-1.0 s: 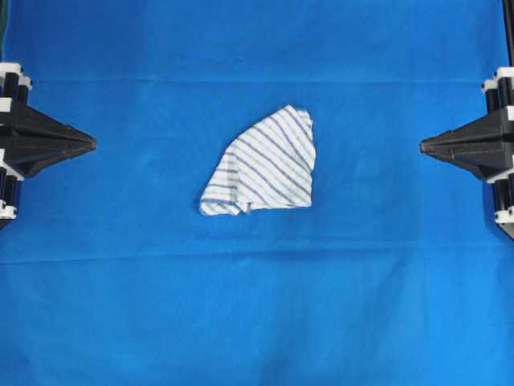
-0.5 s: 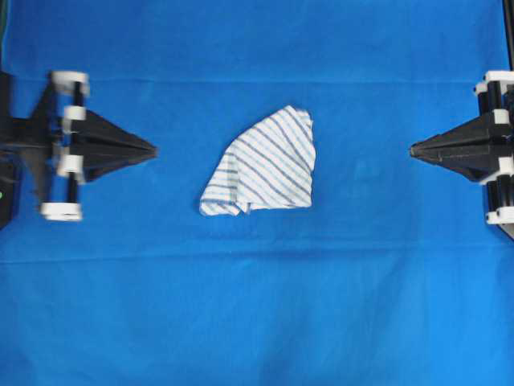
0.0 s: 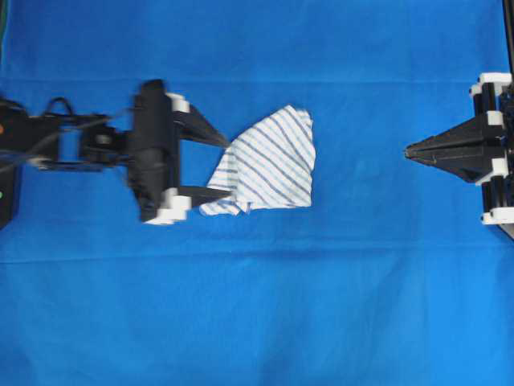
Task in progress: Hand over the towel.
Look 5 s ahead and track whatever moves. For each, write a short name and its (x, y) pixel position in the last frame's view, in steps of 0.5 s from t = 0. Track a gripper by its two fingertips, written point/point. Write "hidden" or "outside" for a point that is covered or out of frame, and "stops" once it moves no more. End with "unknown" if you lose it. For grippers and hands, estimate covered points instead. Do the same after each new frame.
white towel with blue stripes: (266, 167) (266, 167) (267, 168) (267, 175) (260, 186) (254, 176) (245, 175) (202, 186) (206, 185) (208, 186) (218, 182)
robot's left gripper: (233, 138)/(234, 198) (256, 161)/(259, 213) (260, 170)/(261, 200) (268, 163)/(268, 169) (232, 135)/(231, 142) (229, 135)/(228, 142) (229, 135)/(229, 142) (230, 135)/(230, 142) (230, 136)/(230, 143) (233, 137)/(232, 145) (212, 100)/(207, 178)
robot's right gripper: (402, 174)/(400, 155) (397, 176)/(395, 157) (396, 176)/(394, 158) (396, 174)/(394, 156) (396, 172)/(394, 153) (366, 174)/(364, 155) (270, 213)/(266, 141) (204, 218)/(201, 147) (204, 198)/(202, 174) (207, 198)/(206, 174) (221, 197)/(219, 174)

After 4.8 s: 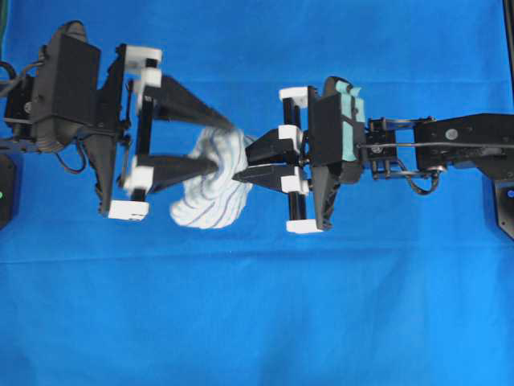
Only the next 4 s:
white towel with blue stripes: (213, 182) (231, 182) (246, 187) (255, 201) (255, 207) (253, 208) (254, 206) (255, 202) (257, 199)
robot's left gripper: (230, 118)/(228, 164) (125, 82)/(116, 170) (97, 86)/(88, 172) (104, 90)/(95, 174) (105, 92)/(96, 176) (105, 92)/(96, 176) (107, 94)/(98, 177) (106, 94)/(98, 177) (91, 93)/(81, 176)
robot's right gripper: (215, 198)/(213, 174) (238, 198)/(236, 174) (249, 204)/(247, 181) (259, 221)/(258, 202) (259, 221)/(259, 204) (258, 224)/(258, 199) (257, 228)/(256, 167) (301, 209)/(295, 133) (329, 200)/(323, 123)

